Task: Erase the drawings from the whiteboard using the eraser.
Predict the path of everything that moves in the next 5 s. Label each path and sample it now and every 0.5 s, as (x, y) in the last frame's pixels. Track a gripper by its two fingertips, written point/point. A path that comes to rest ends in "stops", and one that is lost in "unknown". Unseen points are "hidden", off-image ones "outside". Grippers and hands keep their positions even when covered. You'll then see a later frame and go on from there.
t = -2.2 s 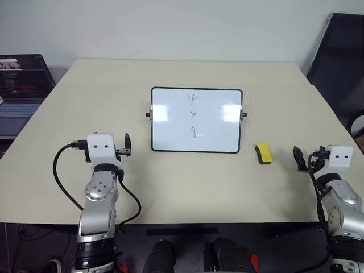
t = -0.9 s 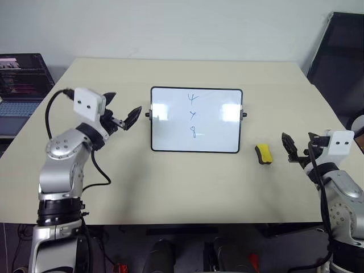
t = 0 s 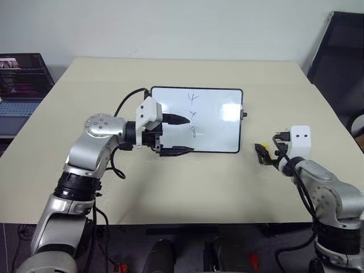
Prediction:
yellow and black eraser: (263, 154) (263, 154) (263, 154) (263, 150) (244, 130) (205, 104) (194, 98) (192, 96) (200, 99) (185, 106) (202, 106)
left gripper: (190, 122)/(195, 150) (196, 124)/(198, 152) (199, 126)/(201, 154) (188, 122)/(194, 147) (164, 110)/(180, 129) (151, 102)/(170, 118) (149, 101)/(169, 118) (149, 101)/(170, 117) (151, 100)/(170, 118) (151, 105)/(171, 122) (152, 105)/(172, 122)
right gripper: (255, 143)/(282, 142) (254, 145)/(275, 143) (254, 146)/(270, 144) (253, 144)/(267, 141) (233, 128)/(246, 124) (195, 104)/(207, 98) (185, 100)/(197, 93) (183, 98)/(194, 91) (192, 101)/(202, 93) (177, 109)/(187, 101) (194, 109)/(203, 100)

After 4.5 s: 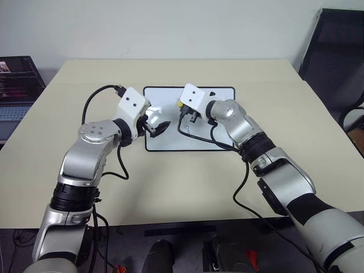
yellow and black eraser: (185, 106) (202, 106) (214, 102) (225, 111) (236, 139) (216, 126) (193, 111) (193, 113) (195, 116) (198, 114) (201, 110)
left gripper: (151, 105)/(171, 122) (152, 105)/(172, 122) (149, 106)/(170, 122) (142, 114)/(163, 128) (137, 126)/(158, 138) (139, 124)/(158, 137) (153, 122)/(169, 139) (154, 125)/(170, 143) (155, 127)/(171, 145) stops
right gripper: (177, 109)/(187, 101) (194, 109)/(203, 100) (205, 104)/(215, 96) (213, 110)/(226, 105) (224, 136)/(237, 133) (203, 125)/(215, 120) (183, 113)/(194, 105) (184, 115)/(194, 107) (186, 118)/(195, 109) (189, 118)/(198, 108) (192, 113)/(201, 104)

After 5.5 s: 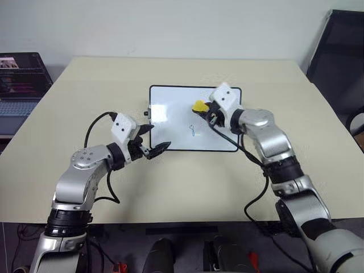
yellow and black eraser: (203, 109) (212, 123) (219, 142) (207, 135) (198, 133) (197, 129) (196, 125) (198, 128) (209, 127) (224, 124) (242, 135)
left gripper: (155, 126)/(171, 142) (147, 127)/(165, 141) (142, 130)/(161, 144) (145, 132)/(163, 148) (150, 133)/(166, 150) (153, 134)/(169, 152) (156, 137)/(171, 154) (157, 139)/(171, 157) (161, 138)/(175, 157) (167, 136)/(180, 156) (188, 137)/(196, 161)
right gripper: (192, 110)/(204, 103) (199, 123)/(211, 117) (206, 141)/(218, 135) (195, 135)/(206, 128) (189, 135)/(198, 127) (188, 132)/(197, 123) (187, 129)/(196, 119) (189, 132)/(197, 122) (199, 130)/(208, 121) (214, 124)/(225, 117) (231, 134)/(244, 129)

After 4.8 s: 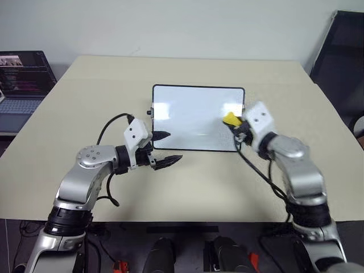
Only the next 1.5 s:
yellow and black eraser: (234, 122) (254, 156) (259, 151) (257, 153)
left gripper: (171, 134)/(183, 156) (213, 141)/(215, 169) (220, 146)/(219, 173) (205, 142)/(209, 168)
right gripper: (222, 121)/(235, 115) (245, 153)/(258, 148) (252, 144)/(266, 142) (249, 136)/(274, 135)

